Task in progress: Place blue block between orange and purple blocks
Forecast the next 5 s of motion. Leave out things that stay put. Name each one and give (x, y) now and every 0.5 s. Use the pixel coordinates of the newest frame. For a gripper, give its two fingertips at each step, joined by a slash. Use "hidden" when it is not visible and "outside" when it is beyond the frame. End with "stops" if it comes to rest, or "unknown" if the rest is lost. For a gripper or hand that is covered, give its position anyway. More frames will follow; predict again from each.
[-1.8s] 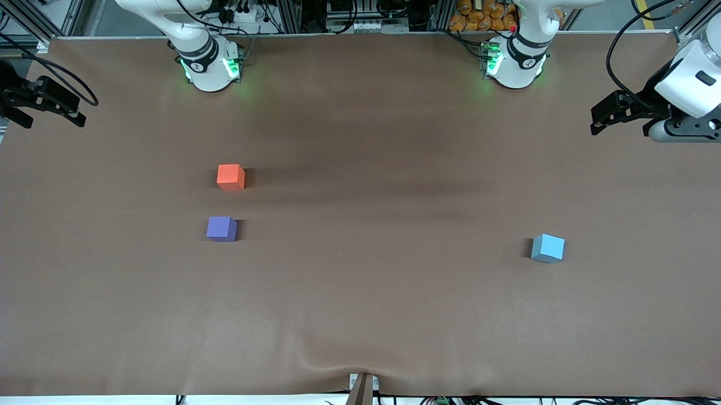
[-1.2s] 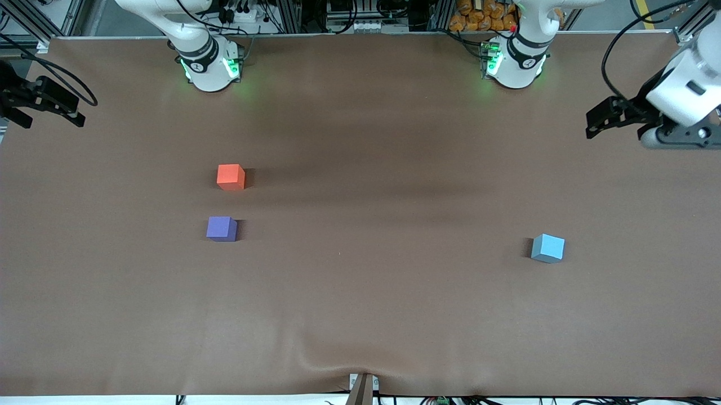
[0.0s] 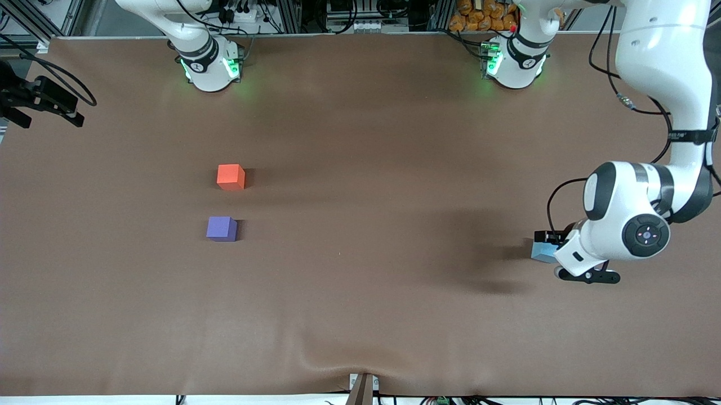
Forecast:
light blue block: (548, 249) (548, 249) (548, 249) (546, 249) (505, 239) hidden hidden hidden hidden (340, 179) (340, 179)
robot's left gripper: (541, 238)/(576, 240) (541, 249)/(574, 252) (537, 248)/(569, 251) (533, 246)/(558, 249) (511, 247)/(530, 249) (413, 211)/(431, 210) (349, 180)/(366, 180) (326, 174)/(349, 176) (341, 199)/(376, 198) (446, 224)/(485, 220) (543, 211)/(584, 204)
robot's right gripper: (32, 124)/(81, 123) (32, 124)/(81, 123) (32, 124)/(81, 123) (32, 124)/(81, 123) (32, 124)/(81, 123) (32, 124)/(81, 123) (32, 124)/(81, 123) (32, 124)/(81, 123) (33, 125)/(82, 124) (63, 150)/(108, 147) (154, 158)/(197, 155)

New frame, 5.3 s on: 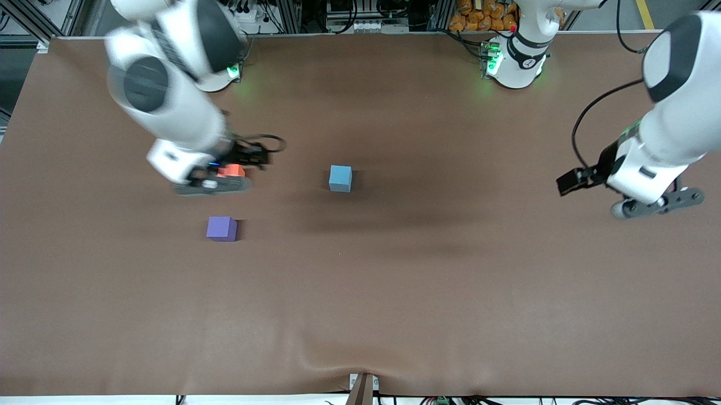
light blue block: (340, 179) (340, 179) (340, 179) (340, 179) (340, 179) (320, 183) (250, 188) (221, 197) stops
robot's left gripper: (561, 192)/(602, 184) (581, 153)/(626, 150) (596, 128)/(644, 129) (606, 140)/(655, 141) (610, 149)/(658, 149) stops
robot's right gripper: (220, 169)/(260, 166) (301, 178)/(334, 176) (314, 177)/(345, 177) (324, 173)/(353, 176) (335, 173)/(352, 175) (321, 176)/(337, 178) (230, 180)/(248, 181) (209, 189)/(226, 190) (205, 194)/(222, 194) (209, 194)/(225, 194) (212, 195)/(228, 194)

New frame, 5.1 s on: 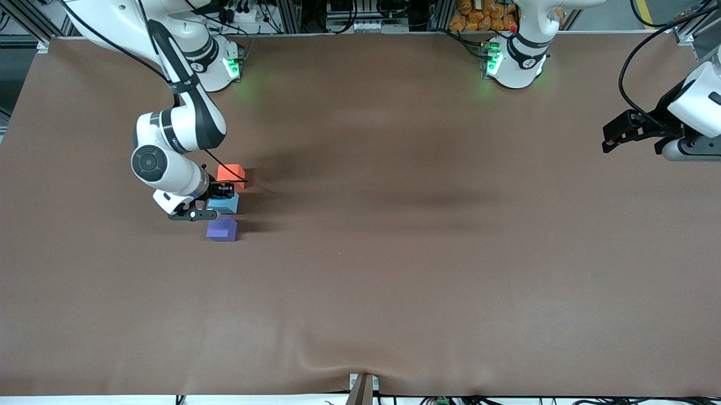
robot's right gripper: (213, 195)/(228, 195) (215, 195)/(230, 195) (204, 193)/(234, 193) (146, 195)/(184, 195) (50, 162)/(95, 167) (1, 133)/(52, 135) (24, 120)/(71, 121) (29, 120)/(77, 120) stops

